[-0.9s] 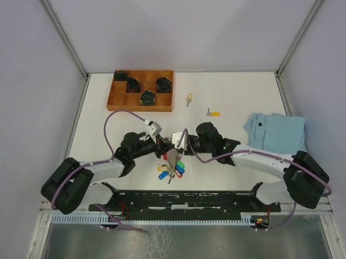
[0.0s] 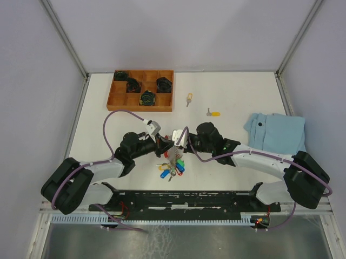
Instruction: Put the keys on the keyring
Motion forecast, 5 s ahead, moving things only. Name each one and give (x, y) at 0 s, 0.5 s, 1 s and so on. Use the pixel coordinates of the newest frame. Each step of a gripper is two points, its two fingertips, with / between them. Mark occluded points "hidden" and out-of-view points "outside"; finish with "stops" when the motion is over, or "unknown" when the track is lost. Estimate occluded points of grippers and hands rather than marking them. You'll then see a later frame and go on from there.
robot's left gripper: (176, 143)/(176, 143) (175, 144)/(175, 144) (173, 143)/(173, 143) (172, 143)/(172, 143) (170, 139)/(172, 141) (174, 144)/(178, 148) (179, 148)/(180, 149) (178, 147)/(178, 147) (175, 148)/(175, 148) (171, 146)/(171, 146) (169, 141)/(171, 143)
robot's right gripper: (177, 144)/(178, 142) (178, 143)/(178, 143) (176, 145)/(176, 145) (174, 148)/(174, 148) (179, 145)/(179, 145) (179, 145)/(179, 145) (180, 147)/(180, 147) (180, 147)/(180, 147) (177, 150)/(177, 150) (173, 151)/(173, 151) (177, 148)/(177, 148)

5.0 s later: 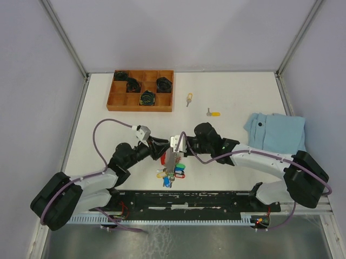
keyring with red handle and colourful tagged keys: (171, 166) (172, 167) (172, 168) (171, 167) (172, 165) (172, 163) (180, 158) (187, 153) stops
robot's left gripper: (169, 141)/(171, 143) (174, 147)/(177, 151) (178, 150)/(179, 152) (177, 149)/(177, 149) (174, 146)/(174, 146) (171, 141)/(173, 142) (156, 132)/(163, 134) (132, 137)/(144, 133) (116, 134)/(129, 129) (113, 128)/(131, 129) (109, 129)/(128, 128)
robot's right gripper: (177, 147)/(177, 147) (178, 150)/(178, 150) (179, 151)/(179, 151) (179, 149)/(179, 149) (177, 150)/(177, 150) (180, 147)/(180, 147) (196, 142)/(196, 142) (208, 142)/(222, 138) (224, 138)/(243, 136) (230, 138)/(251, 137) (231, 138)/(252, 137)

